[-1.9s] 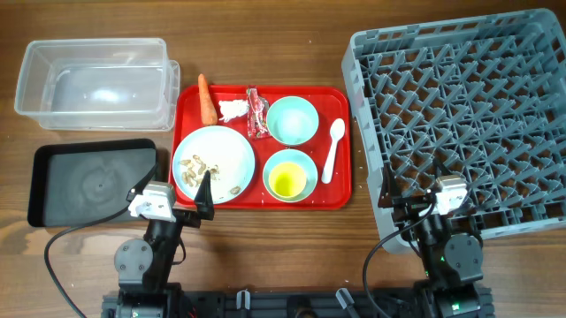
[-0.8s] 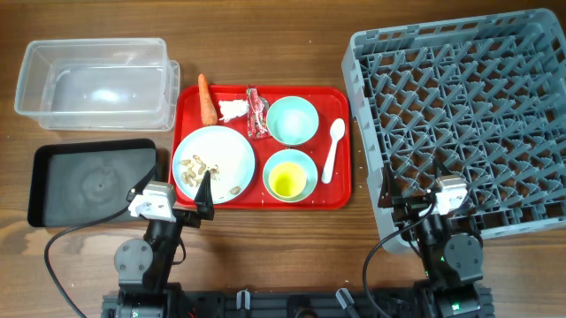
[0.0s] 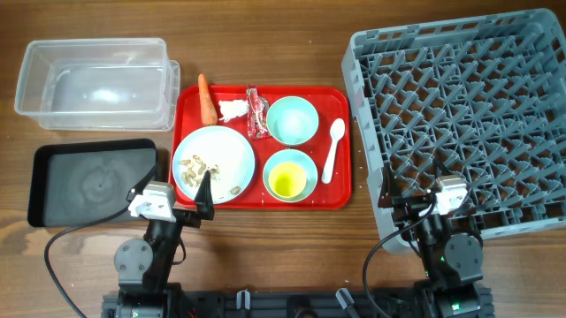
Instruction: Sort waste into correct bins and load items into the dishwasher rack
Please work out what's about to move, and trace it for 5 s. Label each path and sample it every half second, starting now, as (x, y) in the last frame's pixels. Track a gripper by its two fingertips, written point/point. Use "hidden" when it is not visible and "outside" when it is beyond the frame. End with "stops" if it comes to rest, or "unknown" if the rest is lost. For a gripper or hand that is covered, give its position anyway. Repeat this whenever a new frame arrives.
yellow cup: (287, 180) (287, 180) (287, 180) (287, 180) (287, 180) (287, 174) (288, 165) (304, 110) (312, 88) (342, 82) (403, 134)
robot's left gripper: (160, 166)/(206, 172) (162, 164)/(208, 172) (166, 155)/(209, 162) (179, 97)/(220, 81) (262, 160)/(285, 159) (270, 163)/(277, 163) (262, 165)/(262, 165) (282, 98)/(282, 98) (299, 94)/(299, 94) (274, 94)/(294, 73) (248, 97)/(275, 73)
robot's right gripper: (387, 165)/(433, 159) (387, 165)/(433, 159) (392, 161)/(438, 148) (370, 100)/(417, 98) (374, 91)/(419, 97) (376, 95)/(421, 102) (376, 96)/(421, 103) (343, 91)/(366, 81) (320, 109)/(326, 88) (353, 97)/(371, 90) (412, 140)/(440, 150)

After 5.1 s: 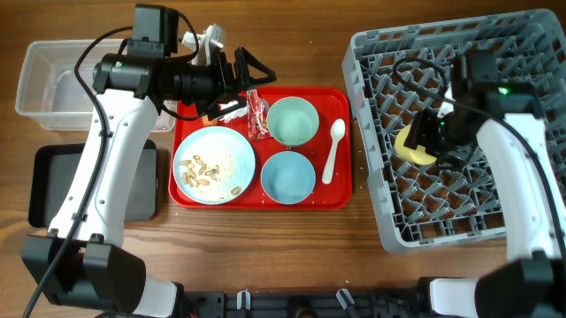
yellow cup: (416, 145) (406, 148) (397, 141) stops
green bowl: (293, 121) (293, 121) (293, 121) (293, 121) (350, 93) (422, 57) hidden (447, 74) (437, 80) hidden (423, 108)
robot's left gripper: (247, 100)/(275, 77) (245, 103)/(273, 80) (236, 111)/(267, 90) (161, 125)/(200, 99) (88, 139)/(135, 102) stops
robot's right gripper: (408, 144)/(435, 154) (393, 134)/(427, 145) (375, 105)/(390, 107) (297, 112)/(321, 112) (320, 127)/(321, 127) (472, 62)/(473, 62) (497, 67)/(497, 67) (463, 71)/(472, 69) (396, 87)/(425, 80) (329, 120)/(351, 114) (309, 173)/(311, 173)

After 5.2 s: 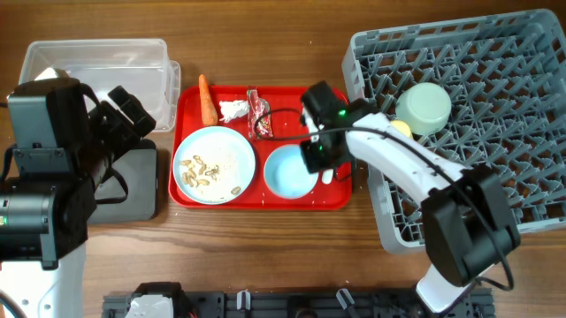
blue bowl: (291, 171) (404, 76) (451, 74) (499, 72) (505, 80) (484, 93) (474, 100) stops
robot's right gripper: (316, 163)/(317, 163) (459, 77)/(460, 77) (564, 79)/(564, 79) (539, 70)/(540, 70) (511, 71)/(516, 70) (428, 58)/(464, 49) (314, 148)/(334, 147) (324, 157)/(339, 160) (330, 143)/(334, 143) (382, 70)/(386, 69) (361, 98)/(388, 93)

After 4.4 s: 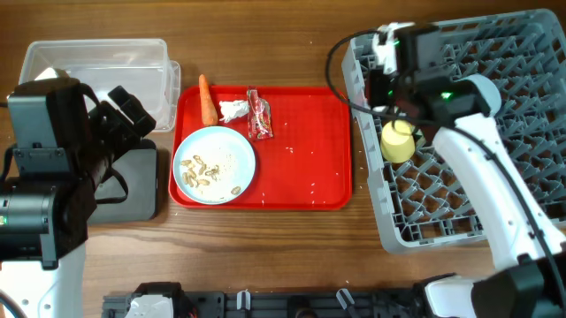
red wrapper: (258, 114) (258, 114) (258, 114) (258, 114) (258, 114) (258, 114) (258, 114) (258, 114) (256, 112) (253, 109) (197, 85)
robot's left gripper: (88, 138)/(136, 102) (88, 138)/(136, 102) (88, 138)/(135, 101) (88, 138)/(136, 102) (88, 138)/(136, 102) (88, 138)/(136, 102) (100, 117)/(144, 80) (212, 102)/(243, 90) (247, 122)/(272, 116) (261, 119)/(261, 119) (182, 79)/(182, 79)
robot's right gripper: (379, 76)/(383, 75) (366, 96)/(391, 90) (346, 99)/(387, 90) (385, 134)/(438, 115) (369, 176)/(413, 158) stops

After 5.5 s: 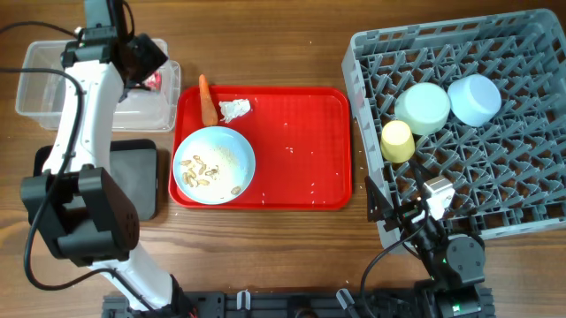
red wrapper: (143, 80) (132, 79) (132, 79) (132, 79) hidden (131, 77) stops
crumpled white tissue: (233, 110) (233, 110) hidden hidden hidden (136, 95) stops
carrot: (207, 102) (207, 102) hidden (207, 102) (207, 102) (207, 101) (179, 106) (112, 128) hidden hidden (117, 207)
robot's left gripper: (130, 84)/(159, 59) (223, 103)/(248, 101) (231, 109)/(233, 109) (136, 76)/(151, 67) (191, 97)/(214, 88) (200, 120)/(219, 114) (192, 86)/(202, 82) (117, 139)/(124, 132) (109, 214)/(125, 183) (199, 140)/(231, 126) (248, 161)/(259, 161)

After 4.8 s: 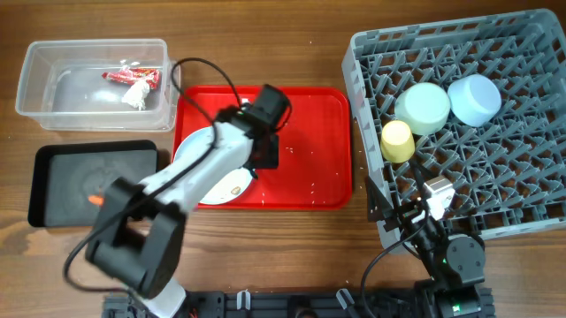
light blue plate: (214, 164) (218, 158) (216, 157) (207, 153) (161, 164) (130, 163) (105, 158) (145, 129) (285, 65) (365, 59) (370, 78)
peanut and rice scraps: (208, 172) (211, 166) (210, 166) (200, 164) (155, 180) (135, 183) (124, 182) (118, 181) stops
robot's left gripper: (245, 158)/(266, 159) (257, 155)/(260, 155) (257, 154)/(257, 154) (249, 138)/(250, 138) (191, 143)/(191, 143) (148, 131)/(148, 131) (95, 146)/(96, 146) (90, 145)/(90, 145) (245, 75)/(245, 75) (397, 54)/(397, 54) (348, 50)/(370, 29)

